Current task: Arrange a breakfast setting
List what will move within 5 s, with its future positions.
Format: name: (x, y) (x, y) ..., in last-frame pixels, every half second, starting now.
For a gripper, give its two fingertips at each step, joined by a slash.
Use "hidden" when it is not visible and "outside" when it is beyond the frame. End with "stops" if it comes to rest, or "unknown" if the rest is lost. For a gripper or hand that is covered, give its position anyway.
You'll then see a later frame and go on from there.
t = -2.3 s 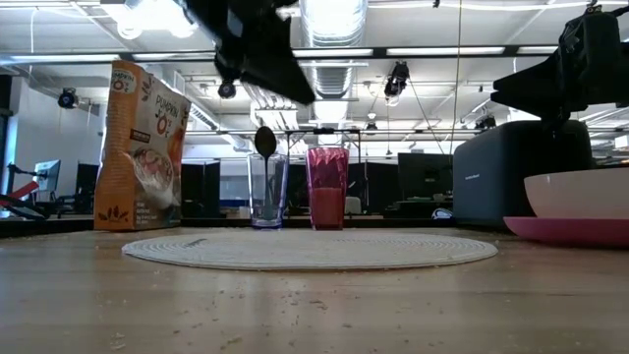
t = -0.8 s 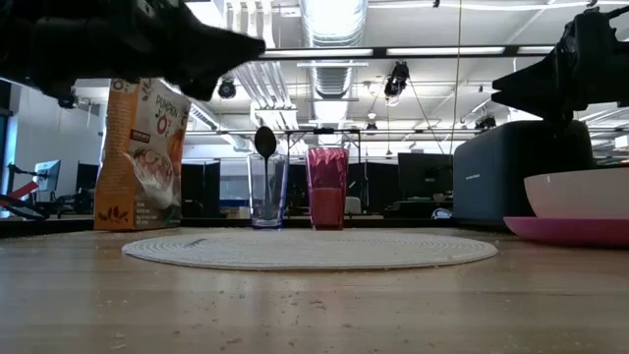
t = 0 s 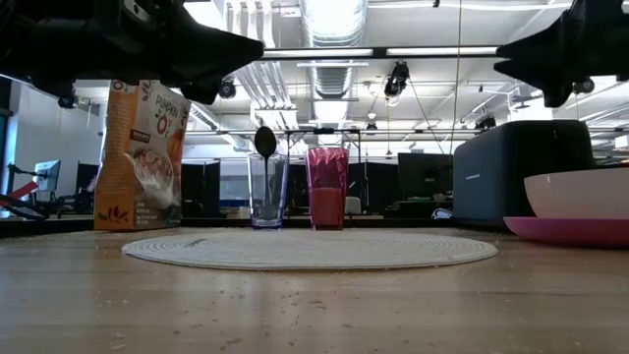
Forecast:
pale pink bowl: (611, 202) (611, 202) (611, 202) (611, 202) (611, 202) (611, 202) (620, 193) (531, 139) (442, 162) (419, 189) (415, 205)
robot's left gripper: (261, 49)/(261, 49) (252, 50)/(252, 50) (258, 55)/(258, 55) (237, 64)/(237, 64) (220, 60)/(220, 60) (199, 65)/(199, 65) (197, 65)/(197, 65) (203, 54)/(203, 54) (185, 38)/(185, 38) (177, 31)/(177, 31) (177, 30)/(177, 30)
robot's right gripper: (500, 54)/(499, 66) (503, 81)/(507, 95) (526, 98)/(539, 113) (534, 116)/(558, 134) (523, 133)/(548, 150) (552, 170)/(574, 180) (582, 162)/(583, 163) (498, 65)/(498, 65) (442, 107)/(442, 107) (435, 138)/(435, 138) (426, 131)/(422, 133)

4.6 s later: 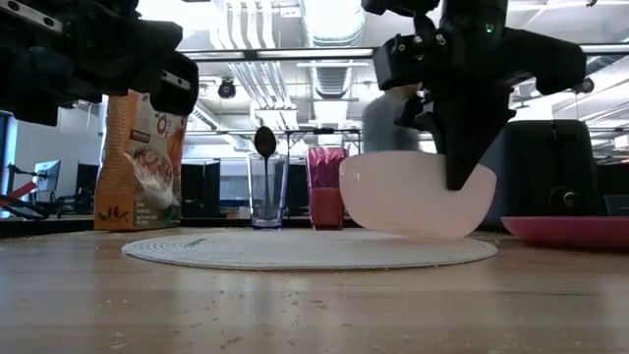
pale pink bowl: (418, 194) (414, 207) stops
magenta plate: (599, 232) (599, 232) (599, 232) (599, 232) (599, 232) (597, 232) (603, 220) (585, 157) (531, 91) (476, 54) (470, 30)
robot's left gripper: (177, 31)/(177, 31) (178, 29)/(177, 29) (183, 32)/(183, 32) (184, 32)/(183, 32) (181, 31)/(181, 31) (183, 32)/(183, 32) (186, 34)/(186, 33) (195, 13)/(195, 13) outside outside outside
robot's right gripper: (428, 138)/(428, 138) (426, 119)/(421, 124) (506, 84)/(507, 95) (544, 127)/(550, 138) (545, 192)/(550, 199) (547, 208)/(552, 213) (580, 211)/(580, 211) (575, 121)/(575, 121) (548, 6)/(548, 6) outside outside

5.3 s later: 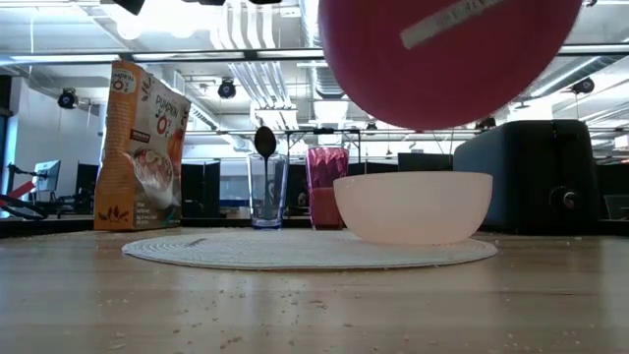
magenta plate: (452, 16) (394, 6) (359, 0) (358, 1) (340, 35) (274, 147) (251, 182) (243, 199) (237, 218) (234, 229) (234, 229)
robot's left gripper: outside outside outside outside (253, 3)/(252, 3) (207, 151)/(206, 152) (195, 171)/(192, 171) (180, 203)/(173, 203) (185, 196)/(165, 196) (199, 168)/(182, 170) (165, 170)/(147, 173)
robot's right gripper: outside outside outside outside outside outside outside outside outside outside (485, 0)/(477, 15)

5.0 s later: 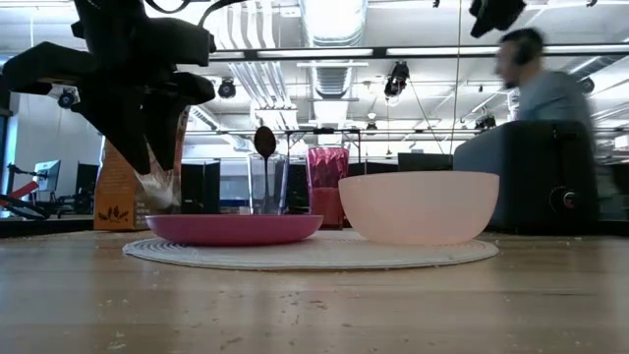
robot's left gripper: (165, 170)/(147, 173) (165, 170)/(146, 173) (162, 171)/(144, 174) (162, 170)/(144, 173) (167, 162)/(149, 163) (220, 121)/(207, 122) (272, 106)/(263, 109) (314, 107)/(312, 110) (312, 139)/(309, 145) (316, 155)/(312, 160) (315, 163)/(311, 165)
robot's right gripper: (485, 0)/(477, 15) (501, 44)/(493, 57) (504, 61)/(496, 73) (494, 82)/(488, 92) (490, 90)/(485, 98) stops

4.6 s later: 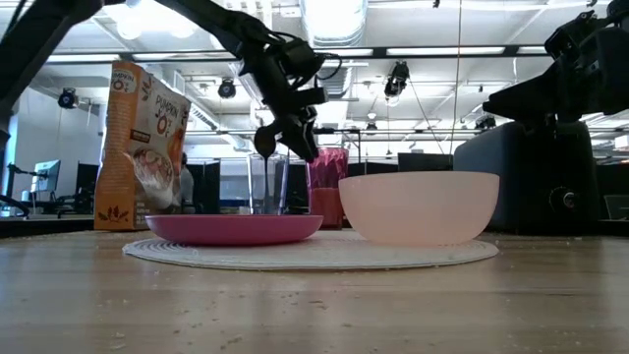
pink translucent cup: (327, 188) (320, 189) (317, 184) (319, 177) (321, 169) (334, 162) (346, 165) (345, 173) stops
robot's left gripper: (316, 158)/(312, 162) (315, 163)/(312, 165) (312, 164)/(312, 164) (300, 130)/(300, 130) (298, 131)/(298, 131) (318, 129)/(318, 129) (331, 132)/(331, 132) (329, 136)/(329, 136) (333, 138)/(330, 138) (342, 121)/(340, 120) (335, 114)/(334, 113)

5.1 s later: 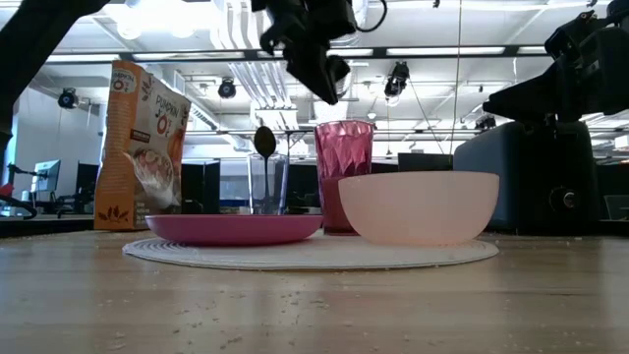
robot's left gripper: (333, 104)/(332, 103) (297, 81)/(296, 79) (262, 92)/(261, 90) (243, 143)/(241, 141) (242, 158)/(241, 156) (248, 159)/(247, 157) (270, 135)/(267, 130) (263, 109)/(259, 107) (218, 110)/(214, 107) (216, 107)/(212, 104) (207, 148)/(211, 141)

